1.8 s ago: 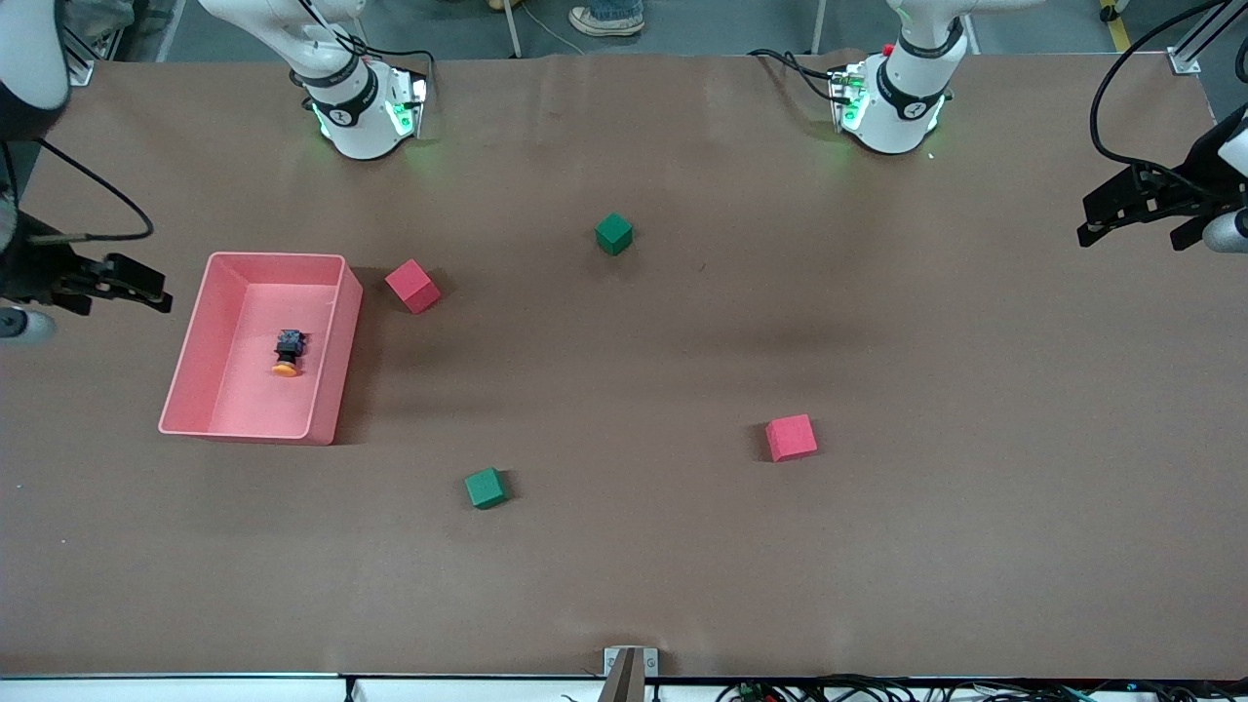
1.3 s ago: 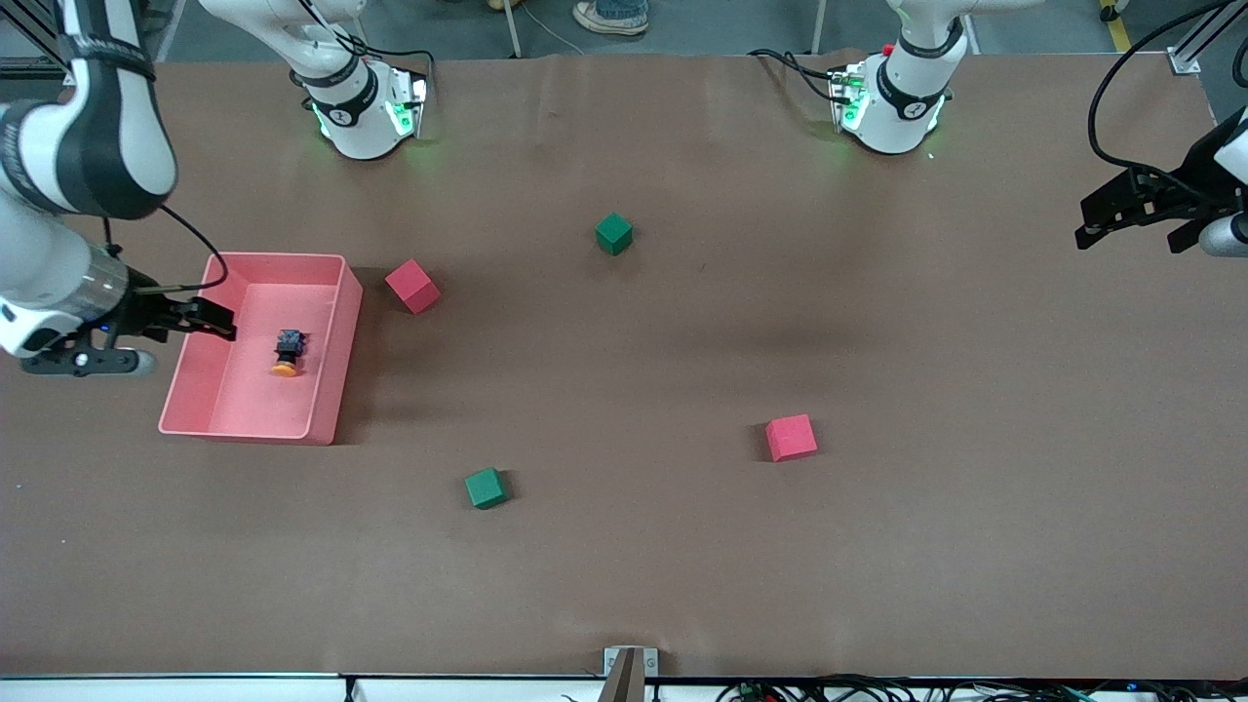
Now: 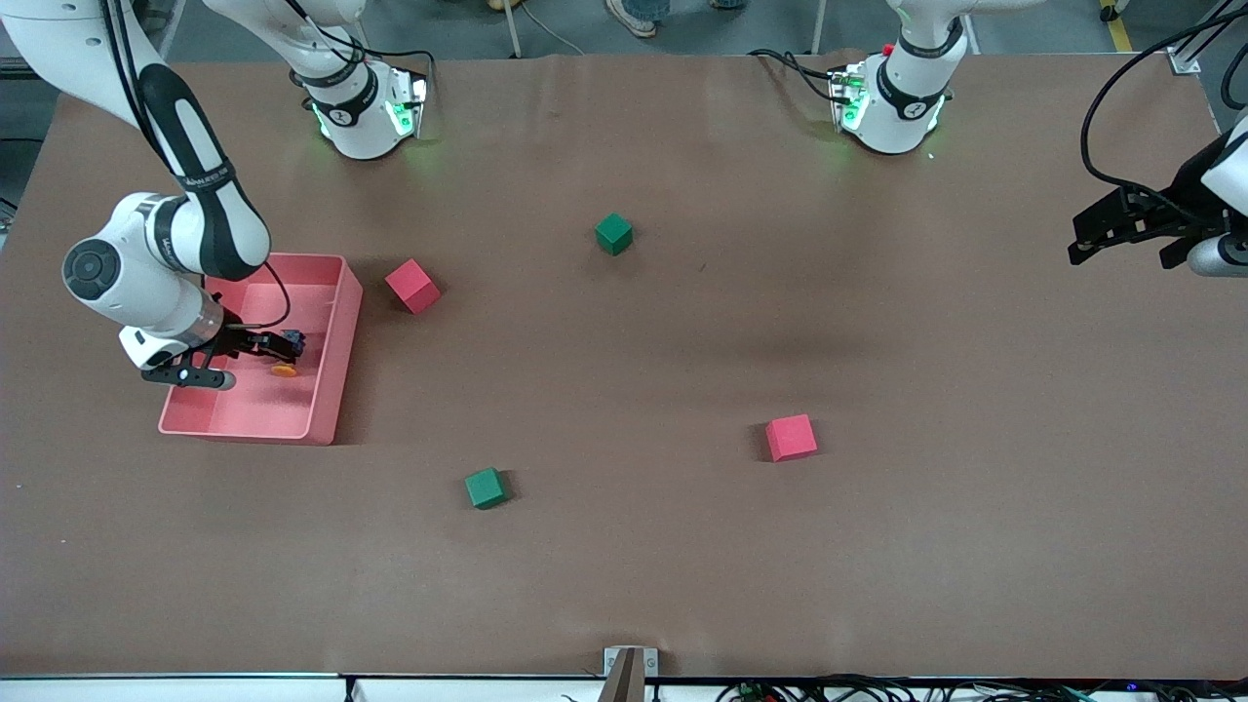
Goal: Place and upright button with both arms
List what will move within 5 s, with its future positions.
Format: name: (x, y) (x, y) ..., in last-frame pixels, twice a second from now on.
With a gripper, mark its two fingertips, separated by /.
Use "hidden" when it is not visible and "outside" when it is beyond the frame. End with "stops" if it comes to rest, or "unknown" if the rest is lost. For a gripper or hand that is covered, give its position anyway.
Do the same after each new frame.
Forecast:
black button with orange cap: (289, 353) (287, 354) (285, 356) (283, 357) (258, 360) (235, 362) (368, 350) (501, 340) hidden hidden hidden
robot's right gripper: (236, 352)/(284, 356) (252, 345)/(298, 350) (259, 352)/(302, 356) (271, 356)/(292, 358) (263, 362)/(285, 364) (222, 358)/(248, 358) (323, 351)/(351, 353) (491, 333)/(518, 331) (603, 346)/(627, 342) (631, 354)/(654, 349) (637, 358)/(662, 354)

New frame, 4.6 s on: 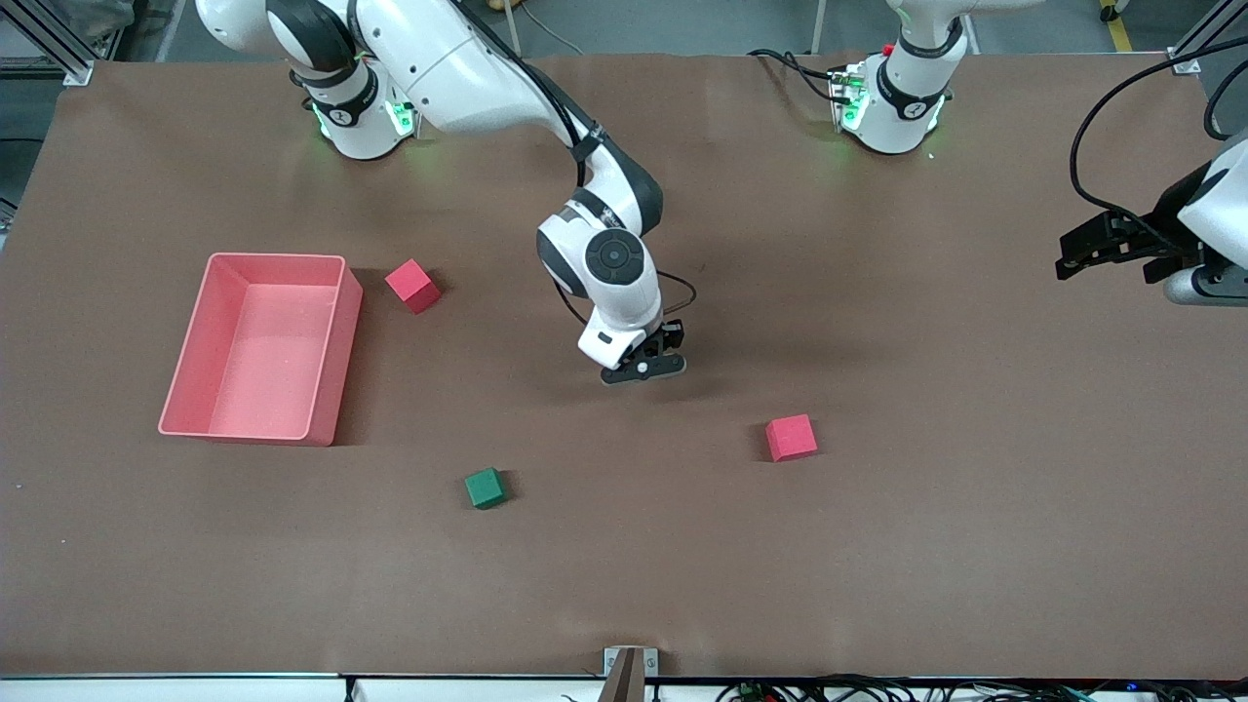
robot's left gripper: (1062, 273)/(1143, 276) (1059, 275)/(1140, 279) (1059, 279)/(1139, 283) (1053, 287)/(1131, 287) (943, 336)/(1012, 327) (815, 368)/(874, 355) (713, 378)/(767, 365) (637, 379)/(690, 370) (622, 367)/(671, 358) (621, 372)/(665, 362) (627, 371)/(661, 362)
robot's right gripper: (633, 356)/(656, 352) (633, 359)/(667, 354) (603, 377)/(658, 373) (445, 364)/(509, 375) (259, 338)/(331, 355) (125, 318)/(203, 328) (110, 307)/(187, 317) (90, 273)/(169, 277) (70, 254)/(150, 256) stops

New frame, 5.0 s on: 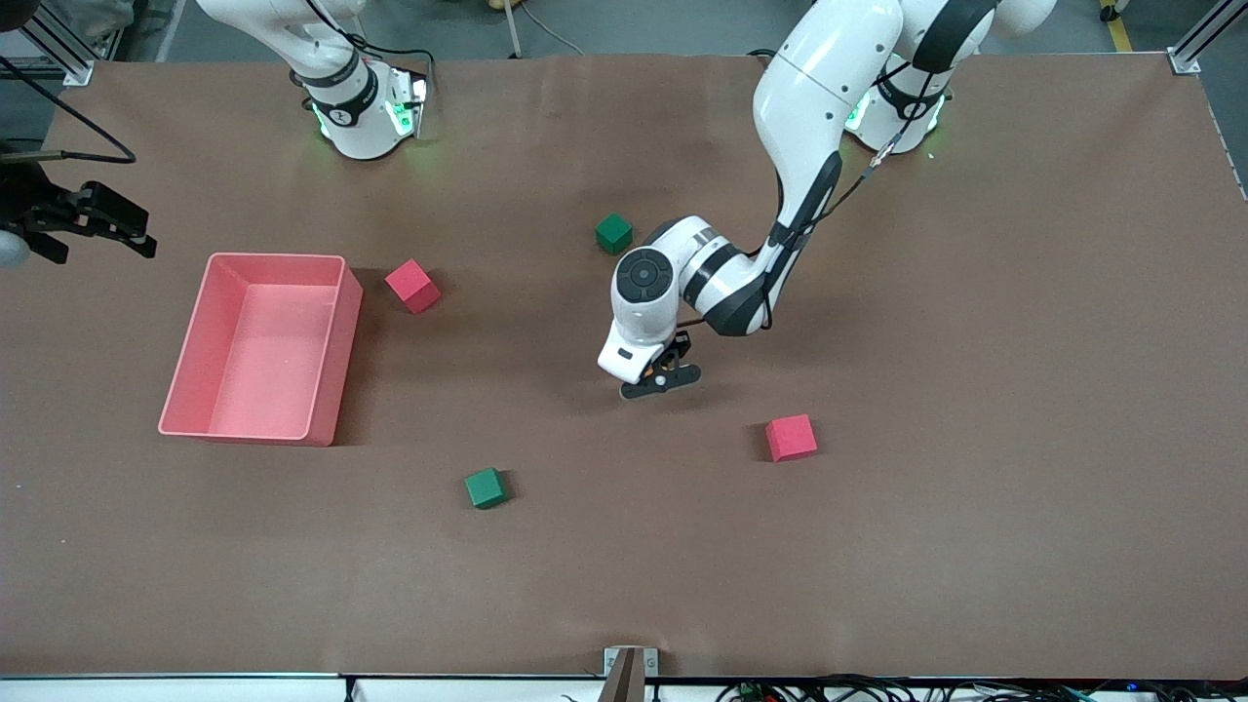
black button with orange cap: (651, 355) hidden hidden hidden hidden hidden (1053, 427) (1074, 410) (1063, 398) (1067, 398) (1076, 399)
robot's left gripper: (628, 370)/(660, 362) (640, 374)/(657, 369) (680, 373)/(697, 363) (782, 381)/(796, 366) (887, 396)/(896, 377) (997, 420)/(1001, 399) (1059, 439)/(1059, 419) (1090, 419)/(1086, 400) (1080, 405)/(1077, 386) (1083, 404)/(1080, 386) (1095, 406)/(1091, 388)
robot's right gripper: (69, 256)/(150, 250) (73, 256)/(153, 251) (78, 257)/(158, 251) (84, 257)/(165, 250) (92, 258)/(173, 250) (94, 259)/(174, 251) (103, 261)/(183, 252) (117, 269)/(196, 259) stops

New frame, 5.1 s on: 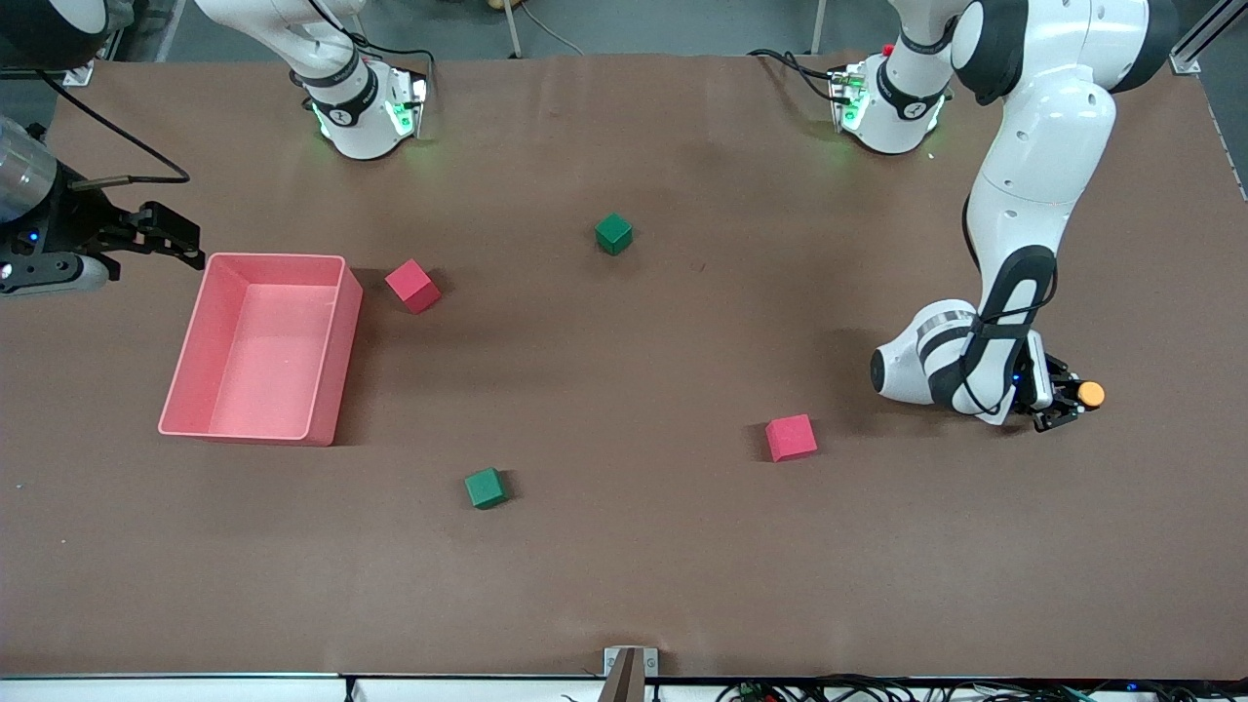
robot's left gripper: (1095, 406)/(1091, 388) (1096, 405)/(1092, 387) (1102, 410)/(1098, 392) (1102, 412)/(1098, 393) (1104, 428)/(1092, 381) (1102, 428)/(1091, 378) (1109, 424)/(1097, 374) (1130, 430)/(1116, 377) (1168, 435)/(1154, 376) (1148, 433)/(1156, 368) (1093, 432)/(1130, 371)

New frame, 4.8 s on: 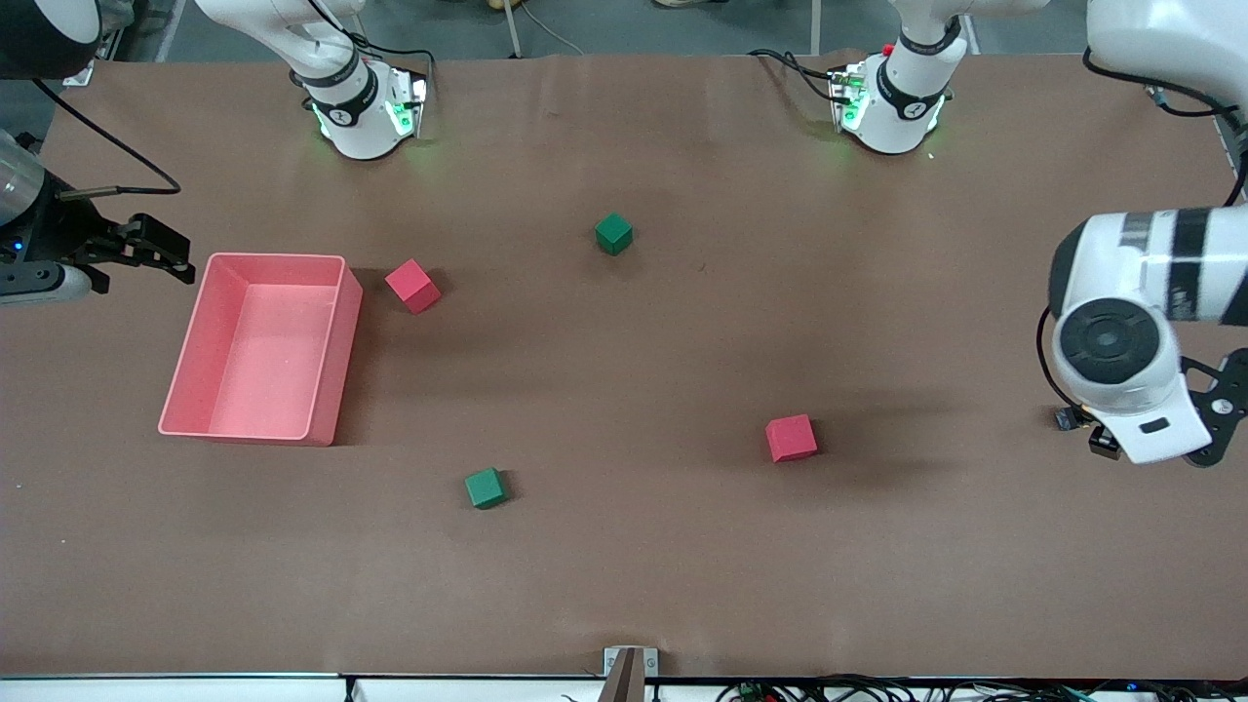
robot's left gripper: (1119, 436)/(1146, 372) (1058, 408)/(1106, 356) (1048, 352)/(1107, 313) (1043, 297)/(1115, 276) (1067, 255)/(1147, 249) (1077, 238)/(1160, 233) (1082, 206)/(1167, 202) (1080, 195)/(1163, 192) (1085, 186)/(1170, 184) (1078, 174)/(1168, 175) (1077, 172)/(1167, 173)
robot's right gripper: (110, 285)/(189, 276) (111, 286)/(189, 277) (111, 286)/(190, 277) (105, 290)/(185, 281) (110, 295)/(189, 286) (111, 297)/(190, 288) (112, 298)/(191, 289) (107, 296)/(186, 288) (94, 293)/(172, 287) (75, 272)/(156, 266) (75, 271)/(155, 266)

